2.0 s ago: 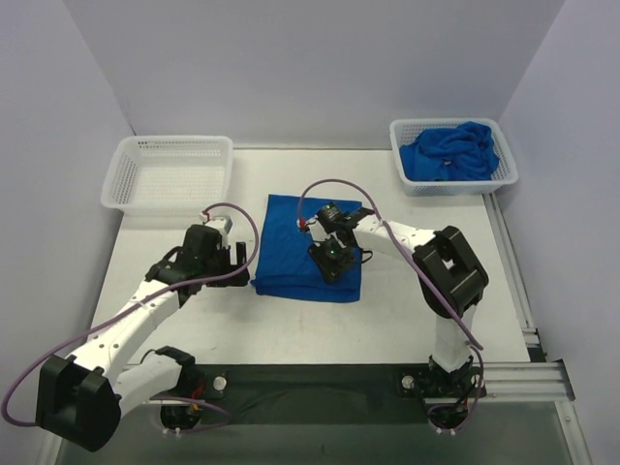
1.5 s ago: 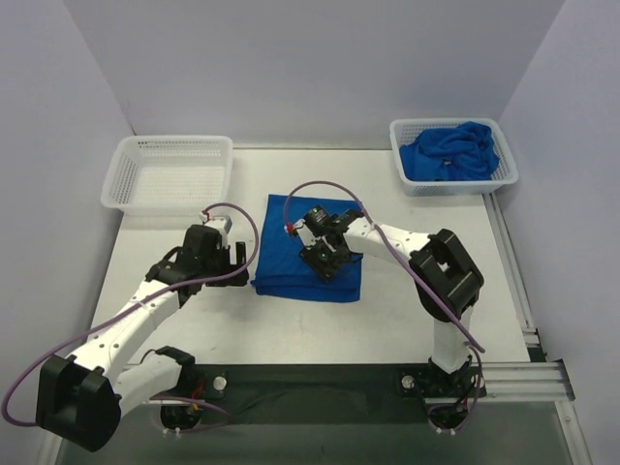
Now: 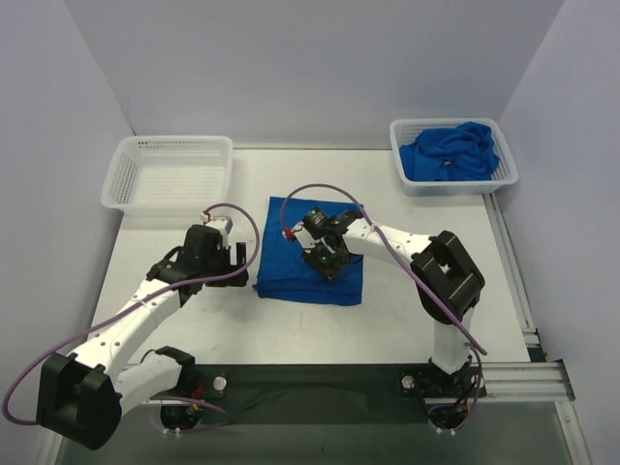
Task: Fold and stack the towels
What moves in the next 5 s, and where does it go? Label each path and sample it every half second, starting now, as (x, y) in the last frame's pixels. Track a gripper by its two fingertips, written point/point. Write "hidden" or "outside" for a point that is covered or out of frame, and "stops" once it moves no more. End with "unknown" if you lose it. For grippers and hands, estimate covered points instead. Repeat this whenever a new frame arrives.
robot's left gripper: (217, 275)/(247, 275) (217, 275)/(247, 275) (217, 275)/(247, 275) (225, 280)/(254, 278) (238, 293)/(265, 290) (240, 294)/(265, 290) (243, 291)/(266, 287) (247, 289)/(264, 286) (259, 292)/(268, 290) (265, 294)/(267, 293) (261, 298)/(265, 297)
robot's right gripper: (326, 281)/(328, 278) (328, 286)/(329, 285) (330, 297)/(330, 297) (334, 306)/(344, 296) (361, 307)/(372, 307) (353, 297)/(361, 299) (353, 304)/(357, 305) (362, 304)/(362, 304) (366, 308)/(366, 308) (366, 307)/(366, 307) (376, 301)/(376, 301)

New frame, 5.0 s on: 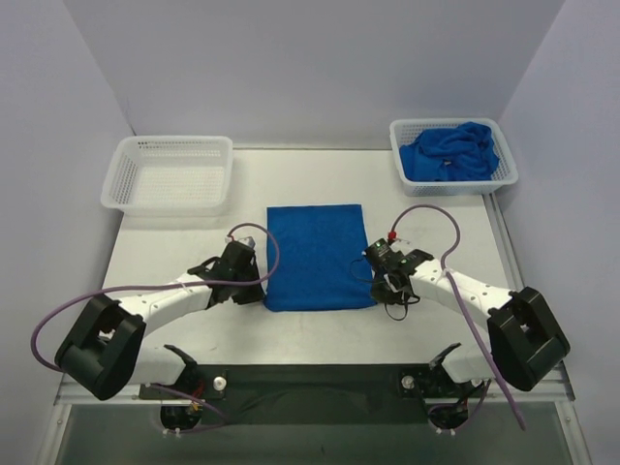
robot's left gripper: (261, 299)/(265, 298) (255, 303)/(272, 299) (270, 295)/(279, 294) (278, 306)/(286, 306) (263, 313)/(280, 313) (245, 252)/(272, 248) (255, 220)/(279, 219) (262, 220)/(283, 219) (266, 218)/(282, 217) (270, 216)/(281, 215) (272, 213)/(283, 212)
robot's right gripper: (376, 302)/(376, 302) (372, 307)/(383, 309) (373, 263)/(375, 263) (368, 262)/(369, 262) (379, 264)/(381, 264) (372, 202)/(387, 203) (365, 197)/(379, 197) (361, 199)/(371, 199) (360, 205)/(368, 207) stops

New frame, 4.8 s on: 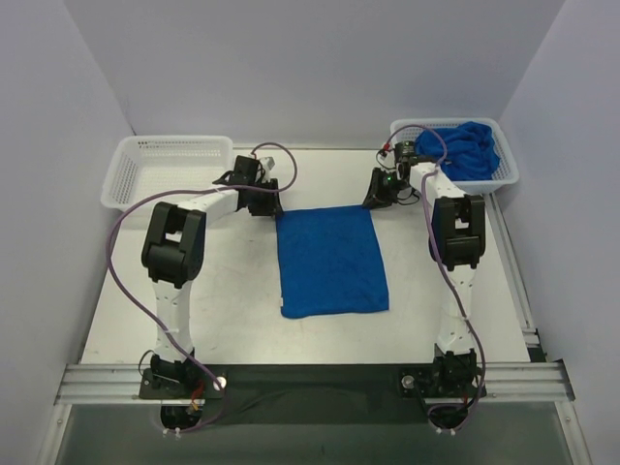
blue towel: (330, 262) (330, 262) (327, 260) (329, 250) (330, 251) (332, 260) (331, 267) (330, 265) (321, 255) stops
robot's left gripper: (272, 214)/(283, 213) (276, 213)/(281, 212) (277, 210)/(277, 210) (273, 204)/(274, 204) (271, 203)/(272, 203) (277, 242)/(277, 243) (273, 261)/(274, 261) (280, 277)/(280, 277) (266, 243)/(266, 243) (264, 229)/(265, 229) (260, 240)/(261, 240)
robot's right gripper: (363, 207)/(365, 207) (364, 207)/(364, 208) (365, 208)/(365, 208) (367, 196)/(368, 196) (367, 192)/(367, 192) (375, 215)/(376, 215) (370, 249)/(370, 249) (373, 254)/(374, 254) (364, 248)/(365, 248) (365, 229)/(366, 229) (368, 227)/(369, 227)

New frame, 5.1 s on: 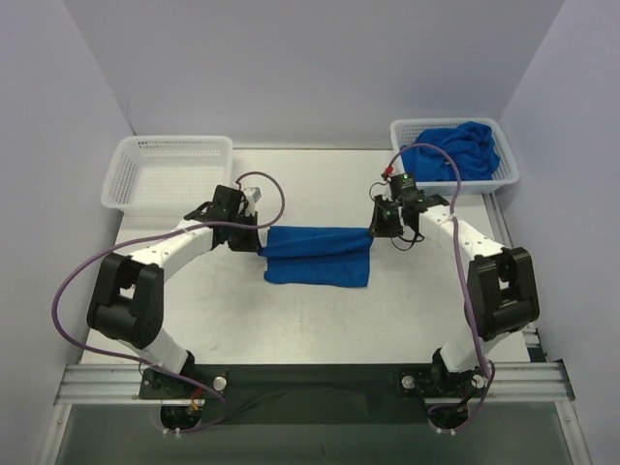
blue towel: (318, 257) (316, 259) (317, 257) (317, 257) (317, 259) (317, 260) (317, 260) (323, 262) (334, 268) (342, 269) (344, 270)
robot's left gripper: (260, 249)/(260, 249) (262, 263)/(263, 263) (262, 255)/(263, 255) (260, 251)/(261, 251) (260, 268)/(264, 268) (252, 273)/(277, 271) (274, 264)/(283, 263) (276, 283)/(283, 282) (275, 296)/(301, 293) (227, 274)/(252, 261) (217, 286)/(243, 273)
robot's right gripper: (369, 234)/(369, 234) (364, 257)/(365, 257) (365, 246)/(365, 246) (367, 251)/(367, 251) (365, 267)/(367, 268) (364, 271)/(374, 271) (348, 259)/(353, 260) (355, 276)/(357, 276) (376, 276)/(387, 279) (310, 274)/(334, 260) (289, 308)/(305, 291)

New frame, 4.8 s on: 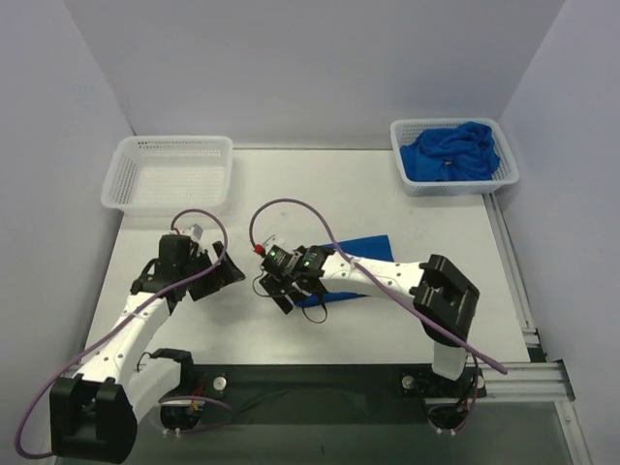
blue towel: (344, 270) (344, 270) (344, 270) (347, 268) (350, 267) (350, 267) (351, 266) (350, 266) (348, 267) (338, 269) (314, 261)
robot's left gripper: (218, 288)/(244, 275) (217, 289)/(243, 276) (221, 292)/(246, 279) (247, 295)/(271, 282) (280, 278)/(300, 262) (291, 271)/(310, 254) (299, 272)/(317, 255) (302, 271)/(315, 260) (304, 269)/(312, 263) (299, 268)/(300, 267) (275, 253)/(277, 252)
robot's right gripper: (289, 303)/(308, 283) (292, 307)/(303, 295) (299, 295)/(299, 295) (311, 290)/(312, 290) (309, 291)/(310, 291) (307, 288)/(308, 288) (307, 280)/(308, 280) (307, 281)/(307, 281) (305, 282)/(305, 282) (297, 291)/(319, 283) (344, 283)/(372, 273)

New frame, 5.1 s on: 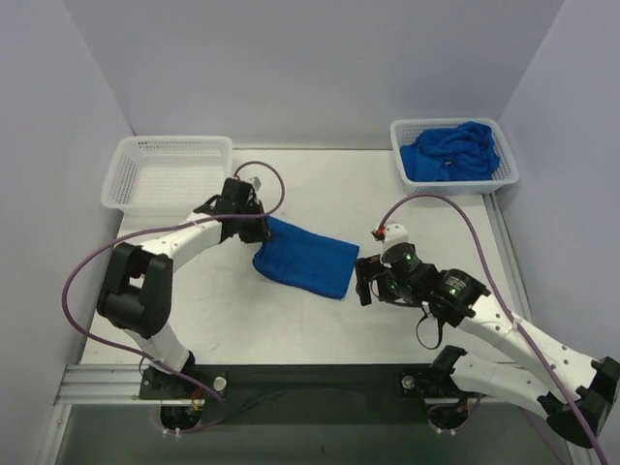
blue towel: (306, 258) (273, 207) (232, 183) (212, 178) (205, 175) (202, 175) (187, 178) (182, 181) (180, 182) stops
robot's left gripper: (271, 237)/(273, 237) (254, 182)/(256, 182) (198, 161)/(200, 160) (176, 157)/(178, 156) (168, 156)/(170, 156) (165, 159)/(167, 158) (156, 164)/(158, 162) (157, 172)/(159, 171) (149, 179)/(151, 177) (140, 178)/(148, 173) (137, 172)/(157, 162)
robot's right gripper: (354, 289)/(382, 278) (365, 297)/(392, 283) (357, 288)/(385, 274) (348, 275)/(375, 261) (343, 271)/(371, 256) (342, 266)/(369, 251) (339, 261)/(367, 246) stops

